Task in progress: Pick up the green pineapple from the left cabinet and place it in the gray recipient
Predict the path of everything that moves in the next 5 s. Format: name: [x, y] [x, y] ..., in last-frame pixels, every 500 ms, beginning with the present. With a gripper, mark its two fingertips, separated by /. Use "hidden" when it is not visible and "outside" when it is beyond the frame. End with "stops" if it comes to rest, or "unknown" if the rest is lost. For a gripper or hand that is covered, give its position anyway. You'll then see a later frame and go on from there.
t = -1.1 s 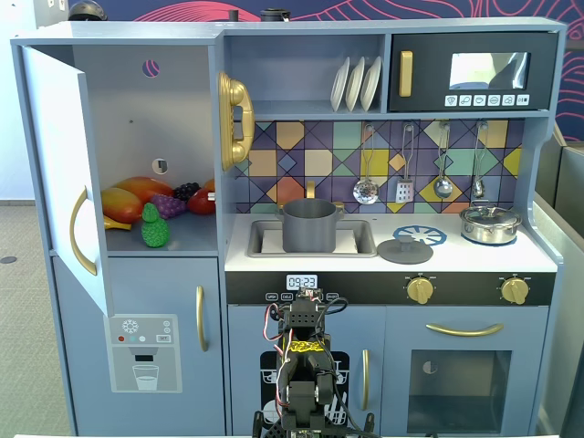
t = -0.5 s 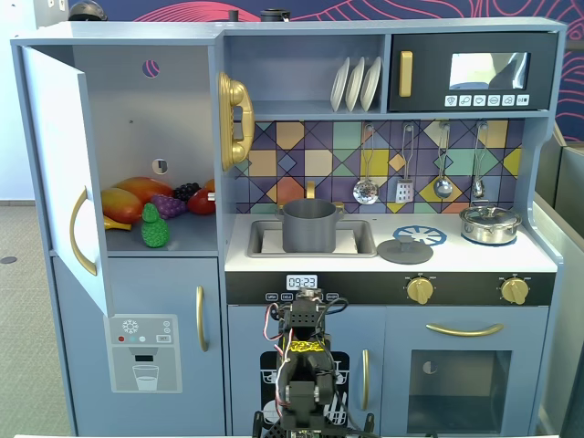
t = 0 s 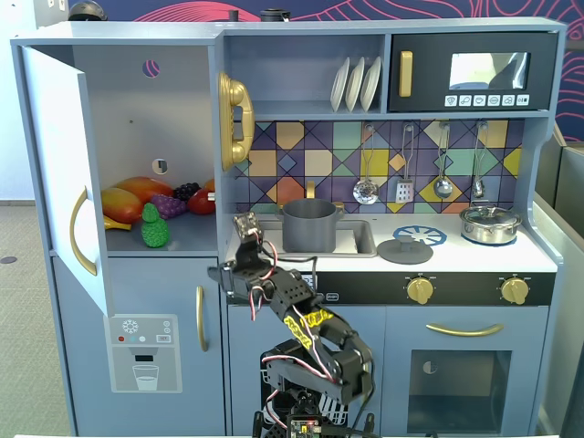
green toy pineapple: [154, 226] [154, 226] [154, 226] [154, 226] [154, 226] [153, 226] [162, 224] [201, 214] [275, 197] [302, 205] hidden
black robot gripper: [208, 271]/[216, 269] [166, 258]/[193, 250] [147, 249]/[189, 232] [137, 245]/[178, 227] [129, 241]/[170, 224] [128, 237]/[164, 224] [143, 232]/[170, 225] [182, 220]/[209, 214] [258, 197]/[287, 196] [288, 203]/[322, 203] [287, 204]/[329, 203]

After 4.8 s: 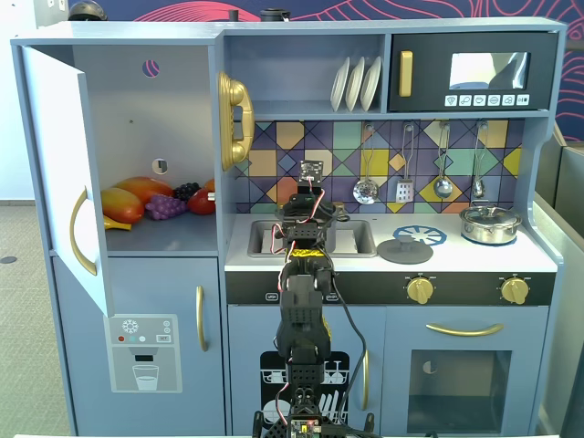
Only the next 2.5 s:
black robot gripper: [287, 207]/[329, 205] [286, 201]/[329, 200] [289, 218]/[328, 218] [295, 284]/[315, 284] [297, 306]/[307, 306] [297, 308]/[306, 308]

